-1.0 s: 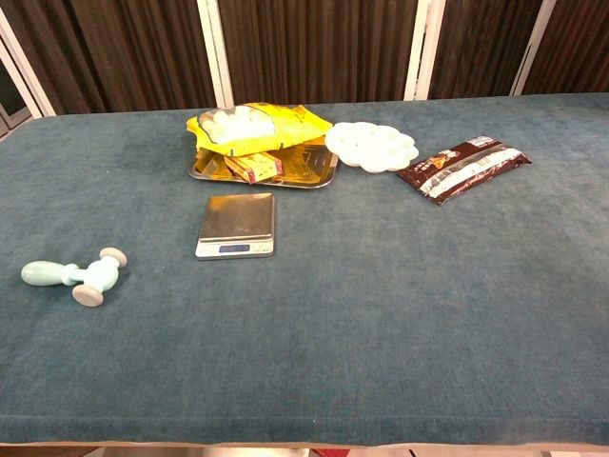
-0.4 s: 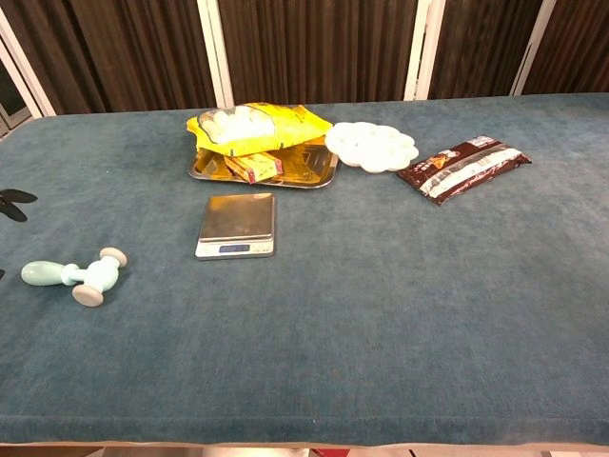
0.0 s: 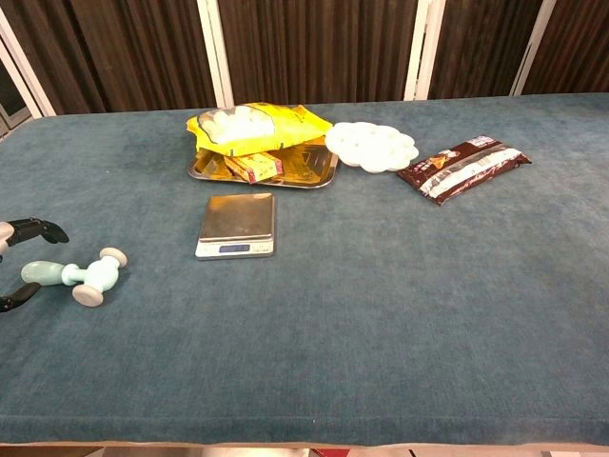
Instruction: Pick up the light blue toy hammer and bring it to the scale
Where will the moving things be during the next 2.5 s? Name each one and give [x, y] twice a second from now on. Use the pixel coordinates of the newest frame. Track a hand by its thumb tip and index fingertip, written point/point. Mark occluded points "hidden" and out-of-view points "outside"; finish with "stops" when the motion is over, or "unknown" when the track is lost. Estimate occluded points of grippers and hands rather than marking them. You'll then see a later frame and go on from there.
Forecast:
light blue toy hammer: [82, 275] [84, 262] [134, 182] [224, 191] [246, 202] [248, 205]
left robot hand: [39, 285]/[68, 241] [54, 278]/[59, 261] [108, 203]/[110, 186] [200, 210]/[198, 193] [214, 211]/[214, 194] [203, 200]/[208, 171]

